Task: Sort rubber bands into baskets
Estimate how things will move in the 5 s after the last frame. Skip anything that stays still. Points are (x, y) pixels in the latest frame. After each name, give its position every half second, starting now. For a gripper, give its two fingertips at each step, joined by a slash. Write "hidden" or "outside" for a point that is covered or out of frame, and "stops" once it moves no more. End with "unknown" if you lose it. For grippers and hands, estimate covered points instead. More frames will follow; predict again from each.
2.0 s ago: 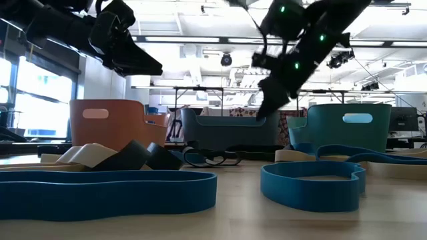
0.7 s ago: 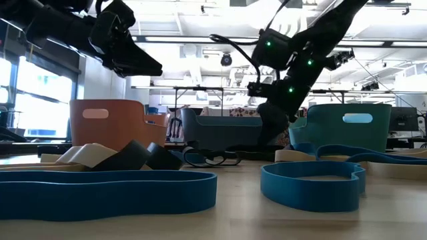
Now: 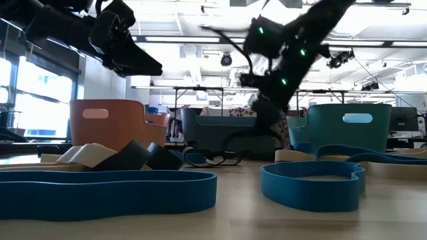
black rubber band: (252, 144) (223, 97) (236, 107) (232, 120) hidden hidden hidden hidden hidden hidden hidden
robot's right gripper: (254, 135)/(254, 135) (227, 86)/(227, 86) (229, 95)/(229, 95) (230, 116)/(230, 116) (231, 120)/(236, 119) (227, 97)/(227, 97) (219, 94)/(219, 94) (247, 76)/(247, 76) (303, 79)/(303, 79) (337, 82)/(336, 83) (325, 96)/(325, 98)

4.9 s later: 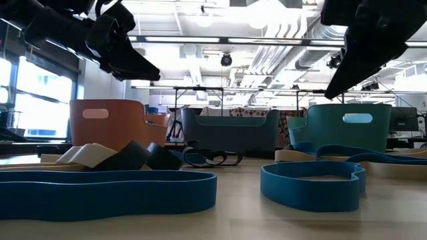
blue rubber band: (307, 149) (307, 149) (307, 149) (307, 151) (276, 124) (242, 106) (223, 97) (218, 93) (207, 91) (165, 84) (137, 97)
robot's left gripper: (160, 77)/(159, 73) (160, 77)/(159, 73) (160, 78)/(159, 73) (160, 77)/(159, 73) (159, 76)/(157, 71) (166, 69)/(158, 65) (198, 68)/(197, 66) (207, 60)/(206, 59) (204, 64)/(204, 64) (169, 52)/(169, 52) (140, 71)/(140, 71)
robot's right gripper: (329, 94)/(328, 97) (319, 126)/(317, 123) (310, 151)/(306, 146) (309, 152)/(308, 151) (269, 108)/(269, 108) (218, 61)/(218, 61) (210, 49)/(210, 49) (206, 42)/(206, 42) (208, 44)/(209, 45) (215, 44)/(220, 46) (216, 49)/(222, 50)

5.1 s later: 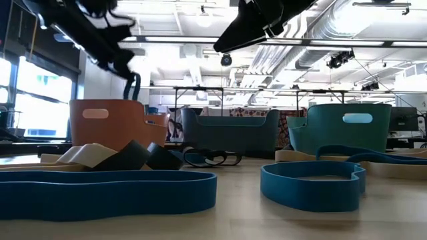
blue rubber band: (132, 101) (139, 121) (139, 131) hidden hidden hidden hidden hidden hidden hidden hidden
tan rubber band: (90, 157) (90, 157) (90, 157) (90, 157) (90, 157) (90, 157) (87, 153) (83, 133) (120, 106) (177, 77) (175, 61)
black rubber band: (135, 157) (135, 157) (135, 157) (135, 157) (135, 157) (135, 157) (134, 157) (130, 158) (127, 158) stops
robot's left gripper: (135, 80)/(135, 80) (136, 101)/(136, 101) (139, 112)/(142, 113) (155, 87)/(158, 85) (129, 73)/(110, 65) (95, 117)/(66, 112) (86, 166)/(62, 169) (77, 150)/(76, 150) (149, 78)/(149, 78) (192, 40)/(192, 40) (200, 23)/(200, 23)
robot's right gripper: (216, 48)/(222, 50) (216, 50)/(221, 52) (218, 55)/(223, 56) (218, 56)/(223, 57) (219, 56)/(223, 57) (218, 56)/(223, 57) (218, 56)/(223, 58) (218, 56)/(223, 58) (211, 46)/(217, 54) (204, 39)/(213, 50) (195, 21)/(202, 35)

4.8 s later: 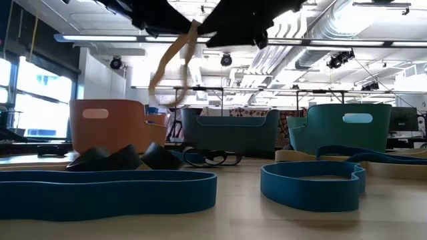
tan rubber band: (173, 67) (178, 53) (198, 61) (220, 62) (252, 71) (289, 89) (306, 106) (313, 120) hidden hidden hidden
robot's left gripper: (197, 32)/(197, 32) (202, 18)/(202, 18) (197, 29)/(197, 27) (193, 24)/(191, 17) (190, 27)/(188, 15) (185, 38)/(182, 27) (185, 39)/(182, 28) (184, 42)/(181, 31) (184, 43)/(182, 33) (184, 46)/(183, 37) (185, 47)/(183, 38)
robot's right gripper: (200, 33)/(208, 44) (196, 22)/(200, 30) (199, 23)/(199, 24) (214, 19)/(214, 19) (240, 32)/(240, 32) (280, 60)/(280, 60) (308, 81)/(308, 81) (316, 111)/(316, 111) (324, 129)/(326, 128) (297, 101)/(307, 100) (271, 84)/(279, 88)

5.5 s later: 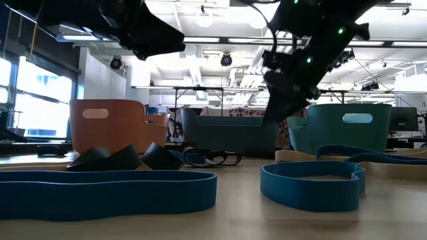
black rubber band: (262, 155) (262, 155) (262, 155) (262, 155) (262, 155) (262, 155) (231, 136) (219, 127) (220, 126) hidden hidden
robot's left gripper: (185, 47)/(184, 39) (185, 47)/(184, 38) (185, 47)/(184, 39) (182, 56)/(182, 50) (174, 61)/(174, 61) (173, 59)/(173, 59) (171, 63)/(171, 63) (169, 68)/(169, 68) (167, 73)/(167, 73) stops
robot's right gripper: (264, 123)/(275, 122) (269, 150)/(281, 144) (273, 161)/(280, 158) (251, 138)/(251, 138) (246, 126)/(249, 126) (261, 159)/(267, 157) (234, 130)/(234, 130) (215, 87)/(215, 87) (227, 113)/(227, 113) (226, 120)/(231, 119) (225, 110)/(226, 110)

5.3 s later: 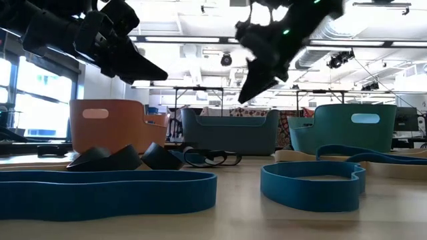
blue rubber band: (313, 186) (313, 186) (313, 186) (313, 186) (313, 186) (313, 185) (312, 187) (313, 187) (296, 174) (246, 143) (196, 120)
robot's left gripper: (166, 76)/(166, 76) (166, 76)/(166, 76) (166, 76)/(166, 76) (166, 76)/(166, 76) (166, 76)/(166, 76) (165, 74)/(164, 74) (165, 74)/(165, 74) (165, 74)/(165, 74) (165, 75)/(165, 75) (168, 80)/(166, 76) (180, 78)/(177, 67)
robot's right gripper: (240, 102)/(240, 102) (289, 105)/(288, 108) (293, 129)/(292, 133) (289, 151)/(287, 150) (291, 168)/(291, 168) (304, 161)/(297, 159) (311, 157)/(301, 155) (318, 167)/(308, 163) (295, 155)/(294, 155) (221, 107)/(221, 107) (187, 73)/(187, 73)

